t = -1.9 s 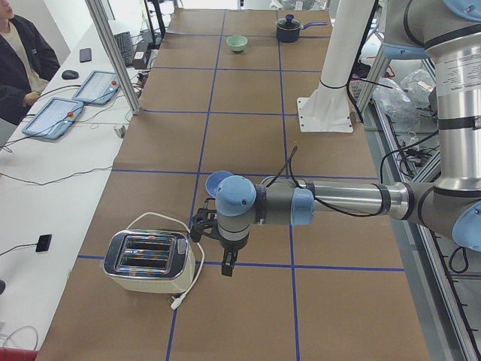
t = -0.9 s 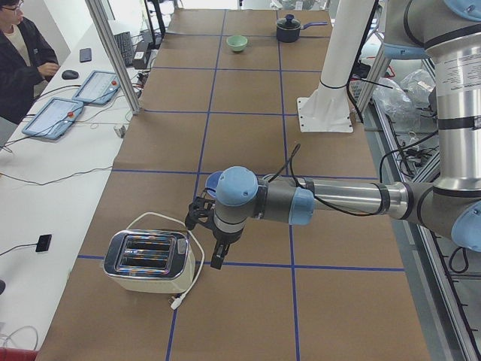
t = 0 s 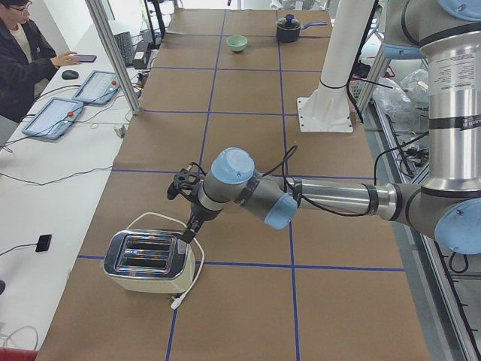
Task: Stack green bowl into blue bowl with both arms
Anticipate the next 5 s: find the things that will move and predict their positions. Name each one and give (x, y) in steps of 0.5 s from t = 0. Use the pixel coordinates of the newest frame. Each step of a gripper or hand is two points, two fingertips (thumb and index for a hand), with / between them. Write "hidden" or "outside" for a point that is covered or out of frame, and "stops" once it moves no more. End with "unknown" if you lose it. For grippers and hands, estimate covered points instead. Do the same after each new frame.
blue bowl: hidden (220, 185) (220, 186) (220, 187) (220, 186) (222, 177) (226, 153) (231, 125) (234, 107) stops
robot's left gripper: (185, 238)/(198, 214) (205, 215)/(207, 192) (212, 207)/(213, 188) (217, 205)/(219, 189) (219, 202)/(220, 195) (220, 192)/(220, 191) (214, 151)/(214, 150) (226, 121)/(226, 120) (234, 116)/(234, 115) (238, 114)/(238, 113) (240, 114)/(240, 113)

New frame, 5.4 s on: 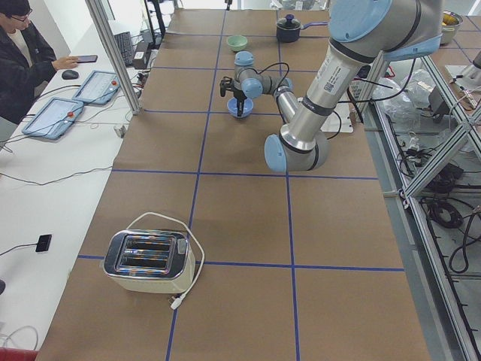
green bowl: (237, 44) (237, 44) (237, 44) (237, 44) (237, 44) (237, 44) (237, 44) (235, 42) (231, 40) (227, 55) (225, 73)
human hand on the left: (72, 58)/(79, 60) (72, 58)/(79, 59) (73, 57)/(80, 59) (73, 57)/(80, 58) (71, 58)/(77, 59) (71, 58)/(77, 60) (72, 59)/(78, 61) (73, 58)/(79, 60) (74, 58)/(81, 58) (63, 65)/(69, 67) (49, 75)/(54, 77)
human hand on the right: outside outside outside (72, 56)/(79, 54) (70, 55)/(77, 54) (70, 55)/(77, 55) (71, 56)/(78, 56) (71, 56)/(78, 55) (71, 55)/(79, 55) (61, 61)/(68, 61) (47, 67)/(53, 70)
robot's left gripper: (239, 116)/(239, 114) (235, 111)/(235, 100) (219, 131)/(224, 116) (202, 168)/(212, 153) (190, 208)/(205, 188) (193, 244)/(210, 219) (195, 249)/(211, 223) stops
robot's right gripper: (227, 9)/(225, 3) (227, 10)/(225, 3) (230, 15)/(228, 9) (235, 27)/(232, 21) (236, 32)/(233, 25) (237, 36)/(234, 30) (238, 39)/(236, 35) (237, 38)/(237, 37) (229, 34)/(229, 34) (213, 45)/(213, 45) (223, 66)/(223, 66)

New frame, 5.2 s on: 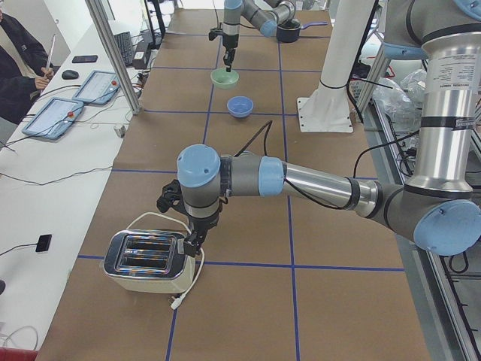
green bowl: (225, 78) (237, 93) (239, 97) (240, 101) stops
robot's right gripper: (228, 72)/(229, 72) (241, 86)/(241, 85) (244, 91)/(244, 90) (243, 94)/(243, 93) (243, 94)/(243, 93) (243, 94)/(243, 93) (243, 94)/(243, 93) (243, 95)/(243, 93) (236, 89)/(238, 84) (219, 63)/(221, 54) (214, 35)/(214, 27)

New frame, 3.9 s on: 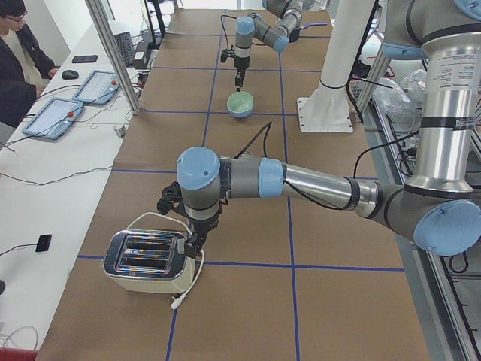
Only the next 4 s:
robot's left gripper: (198, 253)/(213, 227) (200, 254)/(211, 227) (201, 260)/(211, 231) (201, 263)/(211, 235) (208, 275)/(218, 246) (219, 282)/(228, 253) stops
robot's right gripper: (238, 91)/(239, 87) (221, 67)/(223, 58) (214, 38)/(214, 30) (224, 15)/(222, 7) (237, 4)/outside (240, 3)/outside stops

